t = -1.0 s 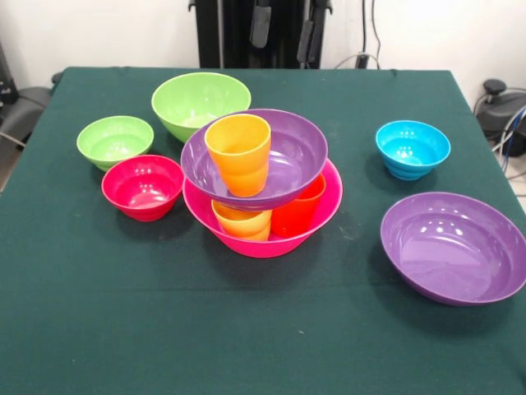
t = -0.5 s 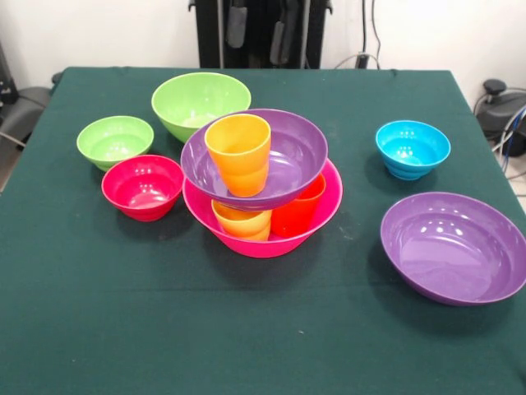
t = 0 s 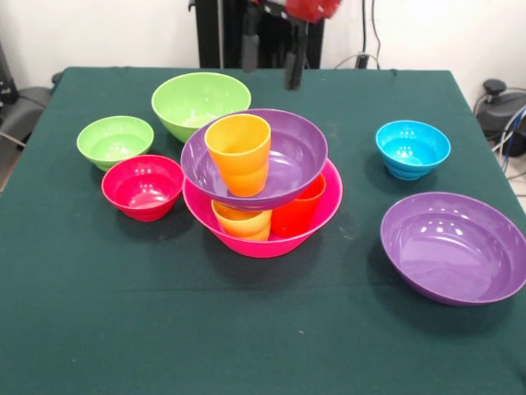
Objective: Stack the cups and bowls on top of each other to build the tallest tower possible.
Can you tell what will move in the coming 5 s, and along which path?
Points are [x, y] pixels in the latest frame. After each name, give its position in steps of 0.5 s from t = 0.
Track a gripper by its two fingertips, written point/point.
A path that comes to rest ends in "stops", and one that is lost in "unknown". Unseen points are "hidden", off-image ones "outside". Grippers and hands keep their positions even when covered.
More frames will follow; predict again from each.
small blue bowl: [413, 149] [413, 149] [413, 149] [413, 149] [413, 149] [413, 149] [413, 149] [413, 149] [412, 148] [407, 141] [405, 137]
gripper: [291, 99]/[259, 84] [344, 124]/[311, 110] [393, 137]/[359, 122] [443, 152]/[411, 135] [476, 161]/[446, 145] [451, 177]/[424, 160] [433, 182]/[407, 164] [426, 182]/[400, 166] [434, 180]/[411, 163] [424, 174]/[403, 157] [423, 173]/[403, 157]

